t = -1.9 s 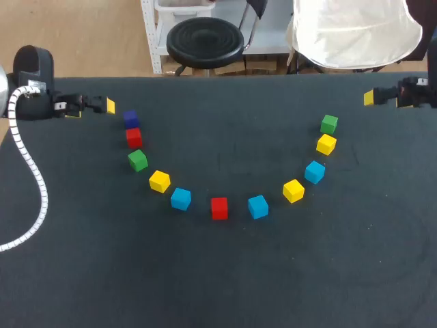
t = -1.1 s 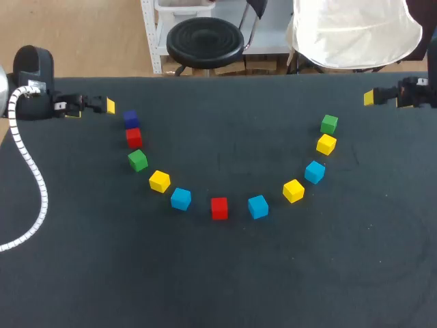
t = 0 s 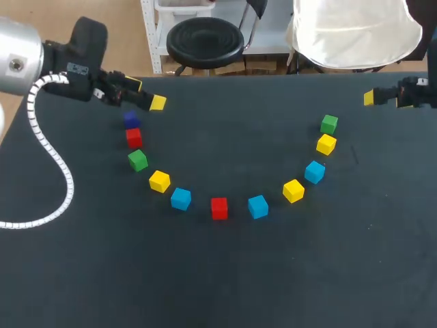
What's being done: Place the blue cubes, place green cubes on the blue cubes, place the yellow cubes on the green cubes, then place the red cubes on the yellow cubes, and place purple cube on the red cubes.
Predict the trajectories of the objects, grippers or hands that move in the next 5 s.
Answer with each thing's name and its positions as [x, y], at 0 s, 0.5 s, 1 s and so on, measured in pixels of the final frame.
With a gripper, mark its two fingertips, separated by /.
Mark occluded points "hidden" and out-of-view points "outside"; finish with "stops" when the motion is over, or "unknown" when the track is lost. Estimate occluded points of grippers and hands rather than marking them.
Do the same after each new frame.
robot's left gripper: [139, 87]/[161, 103] [144, 78]/[165, 96] [166, 81]/[171, 114] [170, 78]/[171, 109] [172, 77]/[171, 108] [179, 96]/[173, 129] [197, 107]/[194, 136] stops
robot's right gripper: [368, 102]/[398, 104] [368, 102]/[398, 104] [368, 102]/[398, 104] [368, 102]/[398, 104] [368, 102]/[398, 104] [368, 102]/[398, 104] [368, 102]/[398, 104] [364, 98]/[395, 98] [312, 101]/[338, 83] [316, 131]/[330, 105] [307, 145]/[316, 122]

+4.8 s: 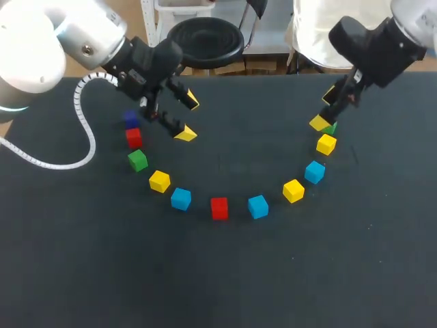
blue cube: [258, 207] [258, 207] [258, 207] [258, 207] [258, 207] [258, 207] [258, 207] [258, 207] [254, 202] [252, 197] [251, 193]
robot's right gripper: [316, 126]/[327, 103] [282, 173]/[282, 142] [290, 201]/[278, 160] [275, 199]/[265, 164] [274, 188]/[259, 153] [275, 208]/[258, 173] [268, 207]/[252, 174] [266, 216]/[251, 184] [260, 208]/[251, 187] [262, 208]/[245, 176] [258, 208]/[243, 184]

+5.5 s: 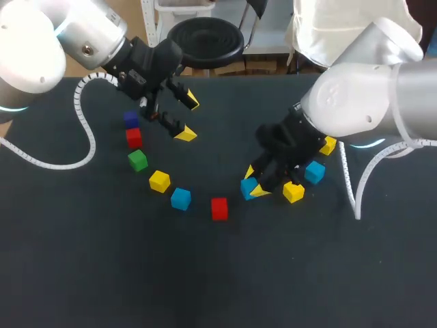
blue cube: [250, 189] [249, 183] [249, 178] [249, 173] [243, 171] [242, 167] [241, 163] stops
robot's right gripper: [252, 194]/[248, 183] [256, 182]/[254, 170] [253, 182]/[251, 170] [250, 178]/[249, 166] [244, 176]/[244, 165] [243, 172]/[242, 162] [243, 168]/[243, 158] stops

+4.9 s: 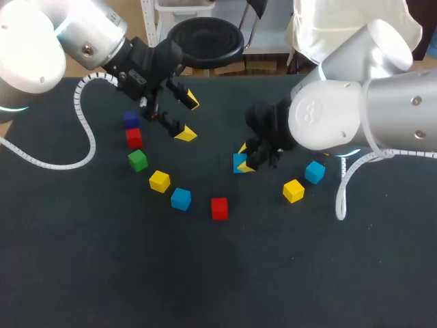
robot's right gripper: [241, 168]/[241, 158] [241, 168]/[241, 158] [241, 170]/[241, 157] [243, 175]/[242, 146] [245, 170]/[244, 141] [250, 168]/[249, 138] [267, 170]/[265, 137] [295, 174]/[289, 138] [259, 171]/[254, 137] [242, 167]/[239, 144] [240, 166]/[238, 154]

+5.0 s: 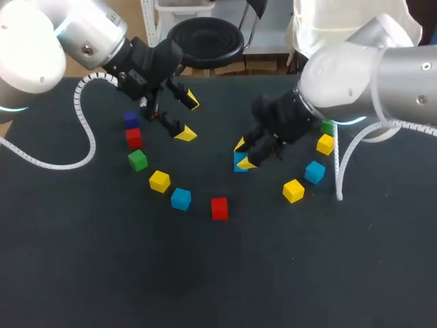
robot's right gripper: [240, 166]/[238, 154] [241, 168]/[239, 158] [239, 167]/[238, 156] [239, 168]/[238, 158] [239, 166]/[238, 155] [238, 167]/[238, 157] [238, 169]/[237, 153] [244, 172]/[240, 142] [269, 168]/[260, 137] [276, 169]/[267, 136] [319, 169]/[295, 138]

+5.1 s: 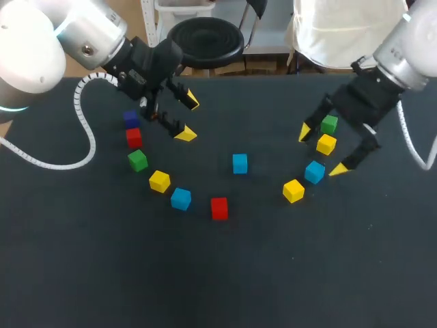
blue cube: [315, 172] [315, 172] [315, 172] [315, 173] [316, 176] [313, 176] [311, 175] [311, 175] [310, 174] [304, 168] [291, 157]
robot's right gripper: [328, 172]/[301, 141] [336, 188]/[308, 157] [335, 188]/[307, 159] [328, 183]/[304, 159] [319, 176]/[310, 167] [313, 179]/[307, 170] [323, 190]/[312, 162] [322, 187]/[313, 162] [316, 179]/[310, 163] [313, 169]/[310, 158] [297, 158]/[296, 148]

